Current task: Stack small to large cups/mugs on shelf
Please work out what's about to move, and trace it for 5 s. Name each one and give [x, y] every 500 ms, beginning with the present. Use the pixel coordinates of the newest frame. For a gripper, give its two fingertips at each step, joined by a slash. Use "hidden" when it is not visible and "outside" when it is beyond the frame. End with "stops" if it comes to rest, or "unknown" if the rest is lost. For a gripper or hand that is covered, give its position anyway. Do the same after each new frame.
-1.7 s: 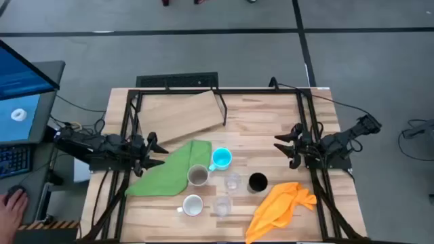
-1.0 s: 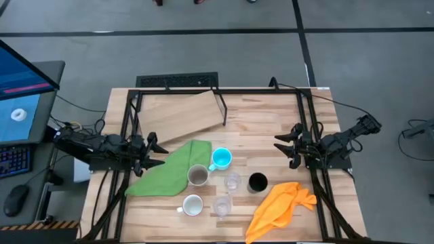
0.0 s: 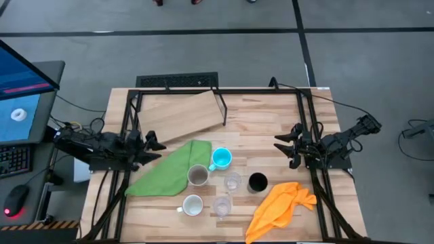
grey cup: [198, 176] [198, 176] [198, 176] [198, 176] [198, 176] [198, 176] [198, 176] [198, 173] [199, 161] [201, 123] [205, 112]
robot's left gripper: [167, 148]/[162, 156] [165, 131]/[162, 131] [166, 126]/[162, 129] [180, 141]/[186, 148] [192, 155]/[197, 163] [191, 158]/[195, 166] [195, 161]/[196, 164] [195, 166]/[195, 166] [195, 152]/[195, 152] [191, 112]/[191, 112] [200, 109]/[200, 109]
robot's right gripper: [274, 145]/[275, 137] [282, 135]/[279, 132] [285, 128]/[281, 127] [282, 131]/[279, 129] [282, 134]/[279, 132] stops

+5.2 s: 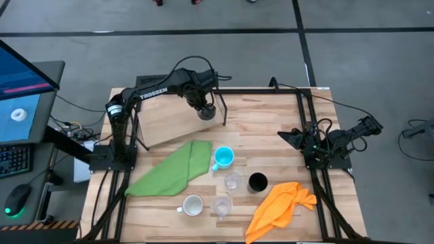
robot's left gripper: [201, 108]/[201, 108] [202, 106]/[202, 106] [202, 106]/[202, 106] [202, 106]/[202, 107] [202, 107]/[202, 107] [203, 108]/[203, 108] [202, 106]/[202, 106] [200, 103]/[203, 106] [200, 98]/[206, 103] [213, 105]/[218, 111] [226, 130]/[230, 139]

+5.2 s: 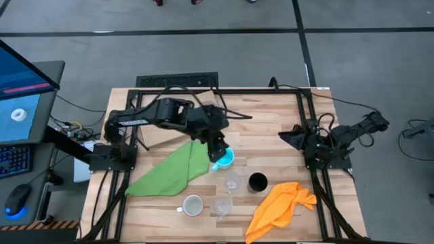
tall black cup: [257, 183] [257, 183] [257, 183] [266, 176] [282, 165] [297, 154] [269, 134] [234, 111] [207, 87] [201, 84] [198, 80]
robot's left gripper: [224, 137]/[228, 146] [215, 136]/[219, 145] [208, 139]/[211, 148] [203, 141]/[207, 150] [197, 136]/[201, 145] [178, 115]/[181, 123] [176, 114]/[179, 123] [171, 112]/[174, 120] [160, 106]/[164, 114] [152, 99]/[156, 107] [141, 84]/[145, 92]
robot's right gripper: [280, 137]/[278, 134] [266, 156]/[268, 150] [259, 176]/[263, 165] [260, 176]/[262, 169] [264, 168]/[264, 168] [288, 136]/[288, 136] [302, 136]/[302, 136] [244, 94]/[244, 94] [212, 75]/[212, 75] stops

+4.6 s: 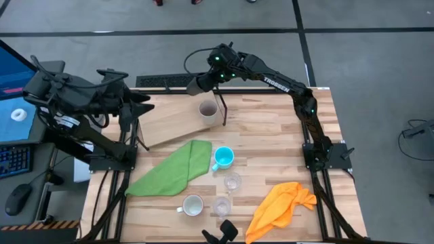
tall black cup: [201, 84] [197, 79] [200, 65] [205, 59] [202, 82] [203, 82] [202, 85] [202, 88] [202, 90] stops
robot's left gripper: [151, 98]/[155, 106] [138, 80]/[142, 88] [135, 71]/[141, 78] [139, 70]/[146, 76] [146, 70]/[154, 75] [146, 69]/[154, 74] [149, 72]/[156, 76] stops
robot's right gripper: [207, 78]/[207, 78] [208, 75]/[208, 75] [210, 55]/[210, 55] [211, 57]/[211, 57] [209, 76]/[209, 76] [210, 76]/[210, 76] [212, 80]/[212, 80] [208, 81]/[208, 81] [207, 84]/[207, 84] stops

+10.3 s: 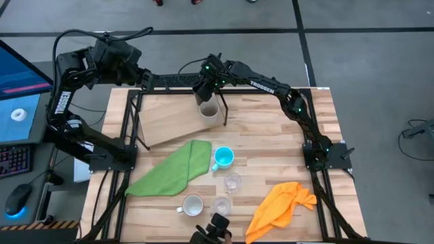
robot's left gripper: [151, 73]/[158, 77] [151, 73]/[158, 77] [157, 77]/[163, 83] [184, 101]/[190, 108] [203, 141]/[209, 149] [205, 163]/[209, 172] [190, 190]/[192, 201] [180, 196]/[183, 206] [179, 196]/[182, 205] [184, 185]/[187, 193] [186, 190]/[189, 198]
robot's right gripper: [203, 89]/[207, 83] [203, 86]/[208, 80] [228, 81]/[233, 75] [254, 102]/[260, 95] [271, 122]/[273, 114] [280, 127]/[280, 119] [282, 133]/[282, 124] stops

